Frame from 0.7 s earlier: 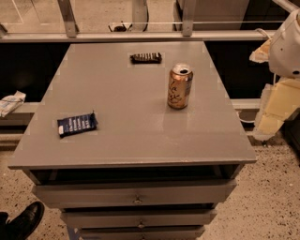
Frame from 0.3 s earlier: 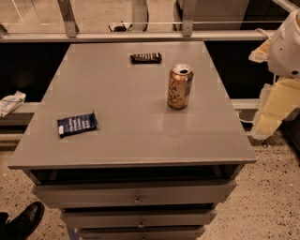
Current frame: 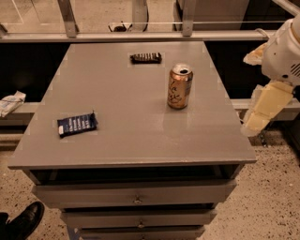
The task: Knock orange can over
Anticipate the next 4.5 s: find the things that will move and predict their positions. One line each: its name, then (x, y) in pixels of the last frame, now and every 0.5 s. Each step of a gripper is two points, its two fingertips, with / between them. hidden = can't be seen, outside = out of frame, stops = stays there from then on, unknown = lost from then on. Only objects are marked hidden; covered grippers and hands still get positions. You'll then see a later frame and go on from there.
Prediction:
orange soda can: (180, 87) (180, 87) (180, 87) (178, 86) (161, 85) (135, 87) (112, 87) (96, 84) (91, 76) (86, 67)
robot gripper: (247, 132)/(246, 60) (220, 124)/(228, 63) (191, 116)/(206, 63) (166, 109)/(186, 62) (143, 104)/(165, 60) (111, 95)/(136, 51) (91, 94)/(118, 50) (82, 100)/(108, 56) (82, 109)/(106, 65) (82, 114)/(103, 70)

